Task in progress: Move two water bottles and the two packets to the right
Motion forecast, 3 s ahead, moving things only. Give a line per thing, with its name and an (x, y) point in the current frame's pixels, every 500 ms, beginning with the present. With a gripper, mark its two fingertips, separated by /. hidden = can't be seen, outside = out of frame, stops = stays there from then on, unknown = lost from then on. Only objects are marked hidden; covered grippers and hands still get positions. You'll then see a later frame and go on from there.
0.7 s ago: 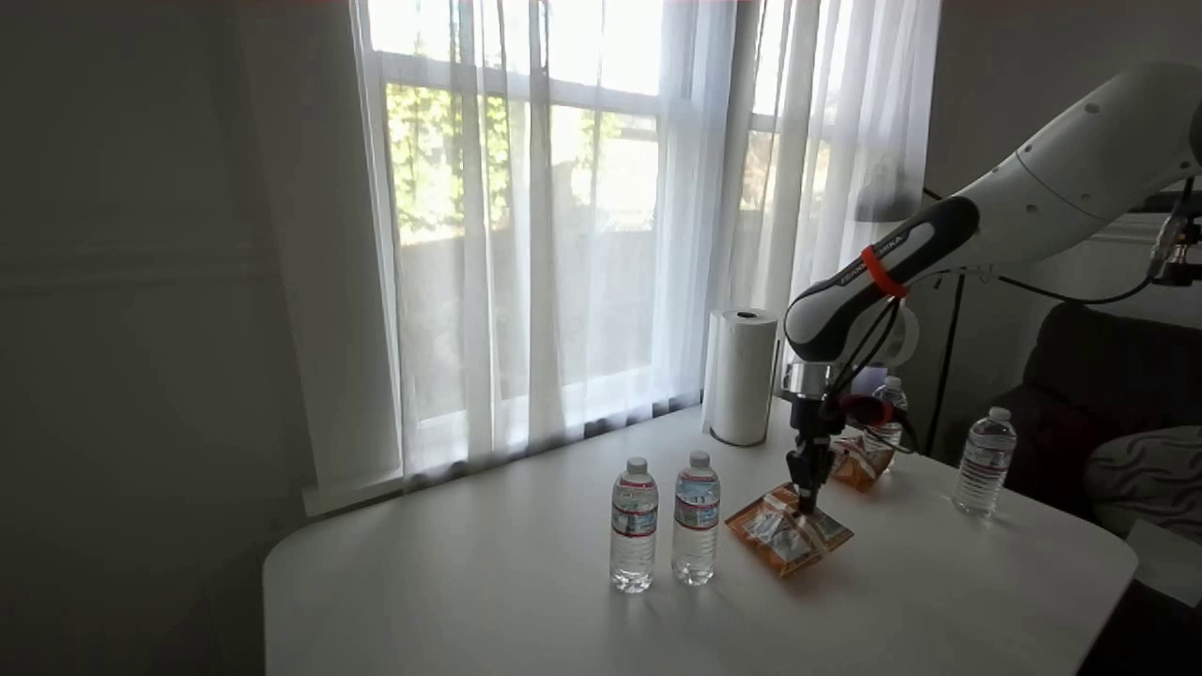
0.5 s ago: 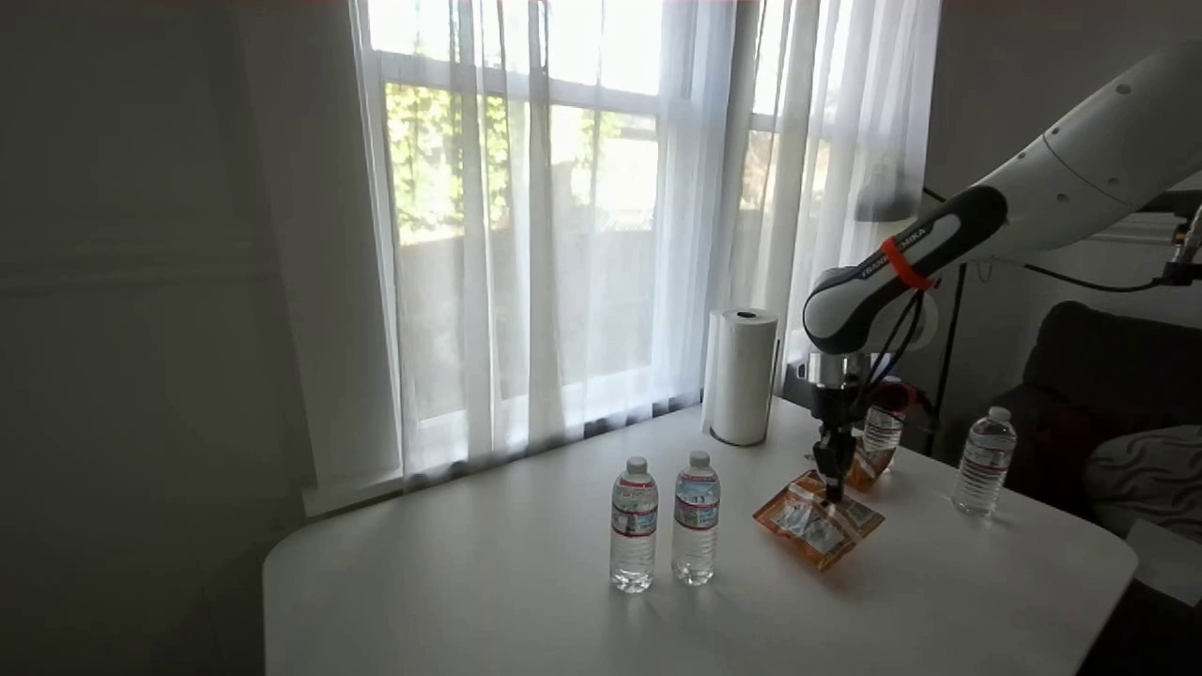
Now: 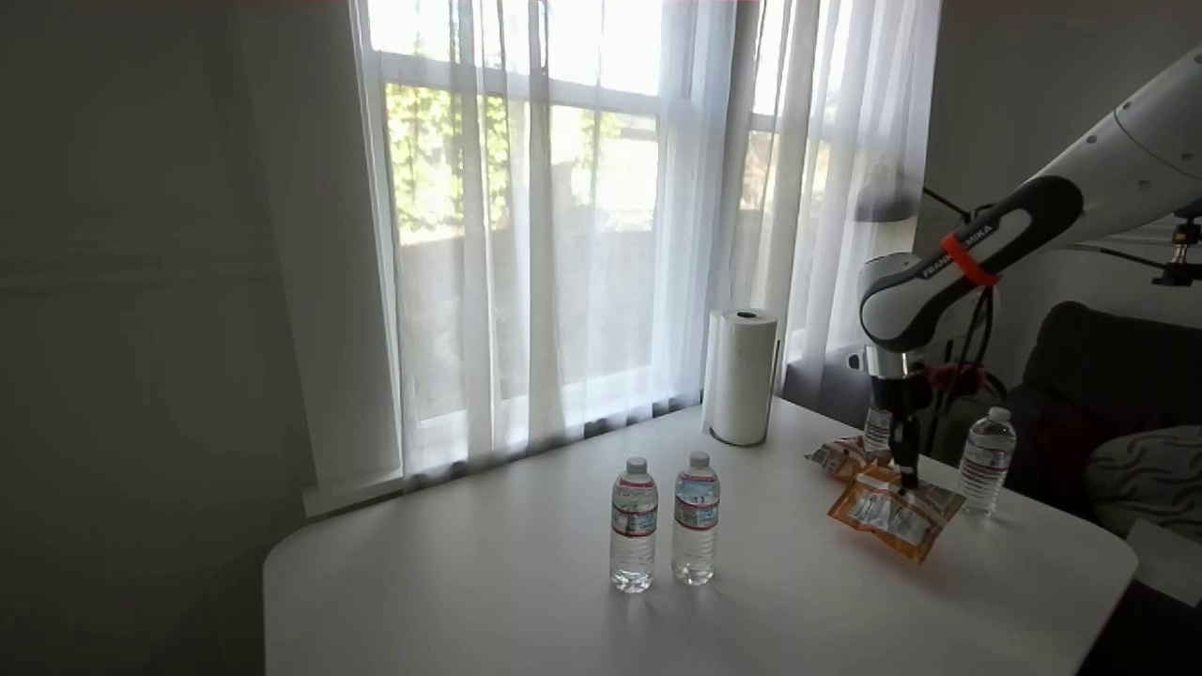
orange snack packet: (896, 511) (945, 514) (959, 515) (954, 528) stops
gripper: (911, 484)/(911, 485) (962, 488)/(962, 489) (976, 486)/(976, 487) (970, 476)/(969, 487) (962, 433)/(958, 456) (964, 354)/(950, 373) (973, 298)/(941, 308)

